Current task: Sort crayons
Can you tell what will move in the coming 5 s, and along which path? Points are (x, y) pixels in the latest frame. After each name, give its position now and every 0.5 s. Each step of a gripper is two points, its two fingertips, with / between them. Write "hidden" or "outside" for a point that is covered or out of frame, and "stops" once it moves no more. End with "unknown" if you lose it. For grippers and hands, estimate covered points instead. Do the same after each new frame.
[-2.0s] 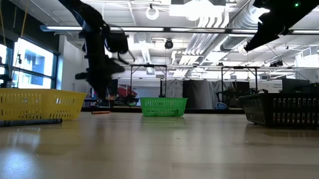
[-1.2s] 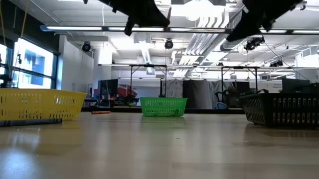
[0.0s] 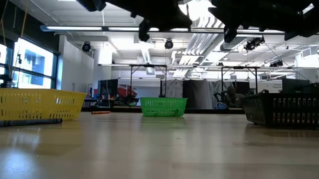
reddish-brown crayon: (188, 17) (201, 12) (207, 10) (207, 10) (207, 10) (209, 21) (210, 31) (212, 42) (284, 75) hidden hidden
robot's left gripper: (189, 23)/(190, 23) (208, 16)/(208, 16) (209, 16)/(209, 16) (209, 16)/(209, 16) (209, 17)/(209, 17) (208, 18)/(208, 18) (208, 20)/(209, 19) (210, 28)/(217, 20) (211, 33)/(218, 26) (210, 34)/(217, 27) (187, 58)/(194, 54)
robot's right gripper: (211, 3)/(208, 9) (210, 9)/(207, 15) (208, 11)/(206, 16) (208, 8)/(206, 13) (208, 6)/(206, 12) (201, 9)/(200, 15) (200, 13)/(200, 14) (203, 37)/(203, 37) (266, 74)/(266, 75) (290, 92)/(288, 96) (289, 77)/(286, 83)

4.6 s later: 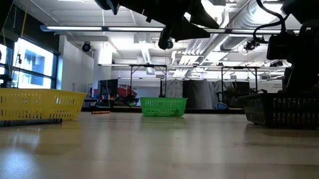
orange crayon: (101, 112) (101, 112) (101, 112) (102, 112) (103, 112) (103, 112) (106, 100) (136, 57) (184, 15) (203, 8) (202, 6)
robot's left gripper: (210, 34)/(217, 27) (169, 67)/(174, 65) (108, 92)/(111, 94) (96, 107)/(99, 109) (97, 115)/(101, 116) (96, 117)/(97, 117) (97, 103)/(97, 103) (136, 65)/(136, 65) (190, 9)/(190, 9) (204, 7)/(204, 7) (204, 8)/(204, 8)
robot's right gripper: (290, 92)/(288, 96) (287, 73)/(283, 79) (276, 73)/(272, 78) (270, 75)/(267, 79) (266, 76)/(263, 80) (266, 75)/(263, 80) (266, 75)/(264, 80) (237, 42)/(235, 47) (229, 1)/(225, 9) outside outside/(210, 8)

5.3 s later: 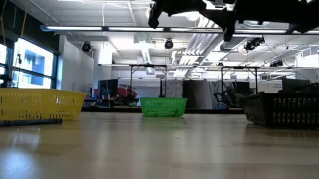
orange crayon: (202, 5) (201, 7) (208, 15) (248, 29) hidden hidden hidden hidden hidden hidden hidden
robot's left gripper: (204, 8)/(204, 8) (204, 10)/(204, 10) (204, 9)/(204, 9) (203, 13)/(207, 9) (203, 11)/(207, 7) (203, 10)/(207, 5) (205, 7)/(209, 2) (179, 38)/(183, 32) (84, 77)/(88, 72) (8, 78)/(11, 75) (7, 81)/(15, 75)
robot's right gripper: outside/(200, 11) outside/(183, 7) (183, 6)/(183, 7) (208, 29)/(208, 29) (276, 65)/(276, 65) (292, 98)/(292, 98) (296, 101)/(294, 101) (290, 83)/(287, 85) (283, 65)/(279, 68) (278, 66)/(274, 68) (281, 69)/(277, 71)

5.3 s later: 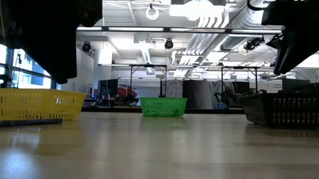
dark gray crayon: (28, 122) (28, 122) (28, 122) (28, 122) (28, 122) (30, 119) (91, 87) (116, 61) (73, 66) (38, 79) (34, 85)
robot's left gripper: (66, 82)/(72, 78) (23, 97)/(36, 96) outside/(8, 107) (14, 120)/(23, 125) (0, 129)/(5, 131) outside (87, 90)/(87, 90) (142, 60)/(142, 60) (77, 62)/(77, 62) (23, 88)/(23, 88) (32, 84)/(32, 84)
robot's right gripper: (280, 74)/(276, 74) (277, 75)/(273, 75) (275, 74)/(272, 74) (275, 74)/(272, 74) (275, 74)/(272, 74) (276, 75)/(273, 74) (276, 75)/(272, 74) (275, 74)/(272, 74) (273, 74)/(271, 74) (271, 73)/(268, 73) (270, 73)/(268, 73)

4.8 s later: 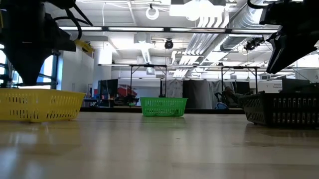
robot's left gripper: (30, 85)/(30, 85) (34, 84)/(35, 84) (30, 84)/(36, 85) (94, 57)/(97, 56) (96, 56)/(99, 55) (104, 52)/(107, 50) (104, 52)/(107, 50) (104, 52)/(107, 50) (104, 52)/(107, 50) (104, 52)/(107, 50) (113, 46)/(116, 44)
robot's right gripper: (271, 73)/(268, 73) (270, 73)/(267, 73) (268, 72)/(266, 72) (262, 59)/(260, 59) (250, 24)/(248, 27) (245, 29)/(244, 32) (244, 39)/(243, 42) (245, 50)/(244, 52) (244, 39)/(243, 42) (244, 53)/(245, 56) (251, 58)/(254, 61)

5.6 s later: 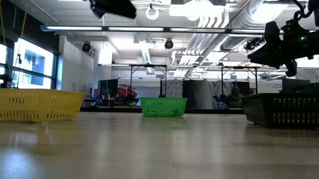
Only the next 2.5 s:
robot's left gripper: (135, 18)/(135, 15) (108, 4)/outside (44, 14)/(34, 7) (26, 13)/(14, 7) outside outside

